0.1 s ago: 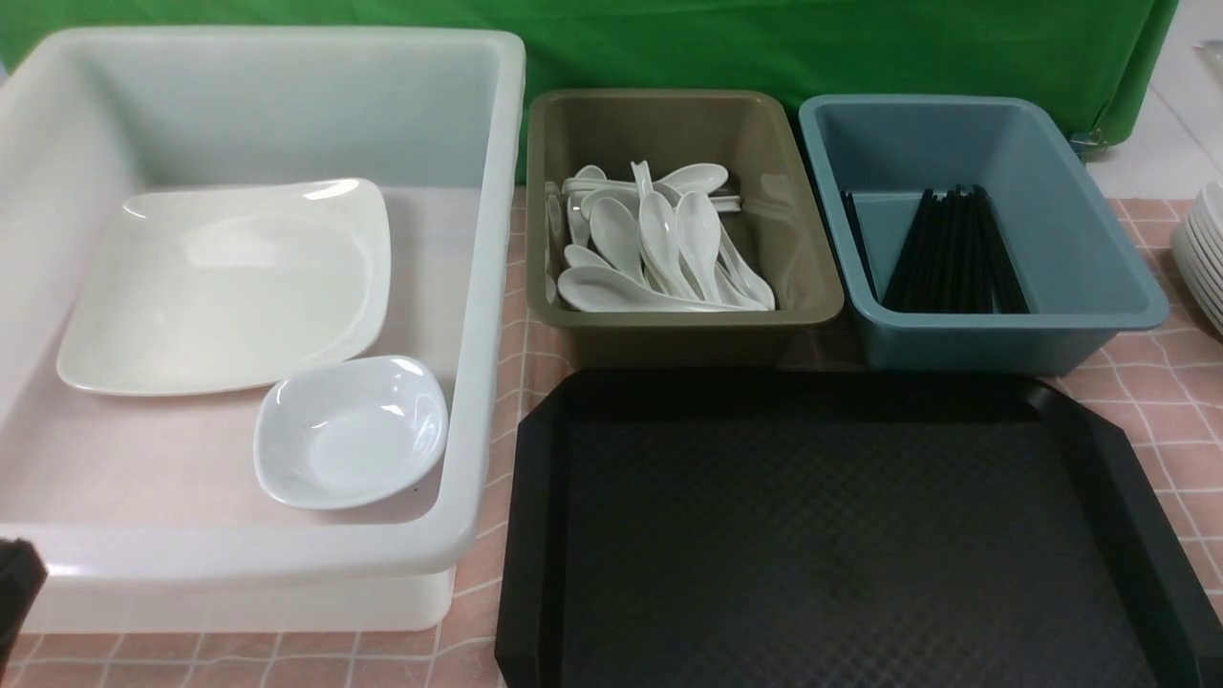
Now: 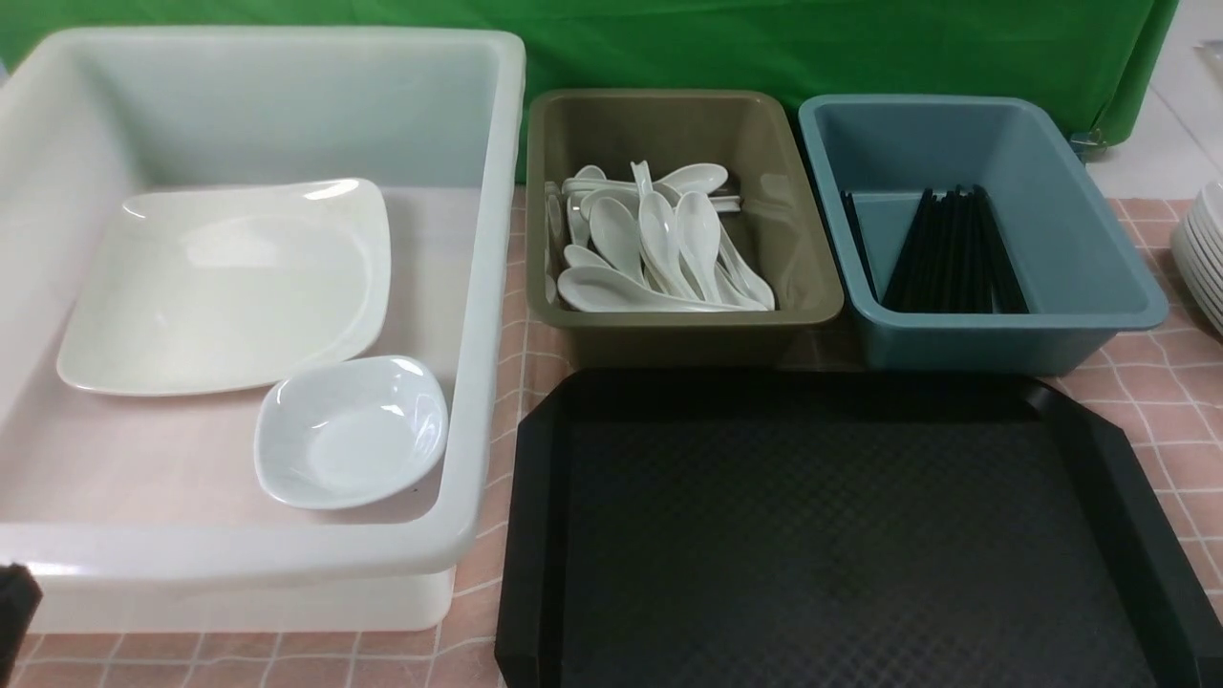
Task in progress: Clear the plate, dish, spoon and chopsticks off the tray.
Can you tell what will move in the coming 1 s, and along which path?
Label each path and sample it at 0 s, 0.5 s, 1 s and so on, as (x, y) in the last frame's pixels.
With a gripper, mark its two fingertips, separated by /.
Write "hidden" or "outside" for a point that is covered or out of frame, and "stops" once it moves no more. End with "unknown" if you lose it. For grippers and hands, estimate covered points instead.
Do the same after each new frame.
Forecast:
robot's left gripper: (13, 583)/(14, 583) (47, 615)/(48, 615) (24, 612)/(25, 612)

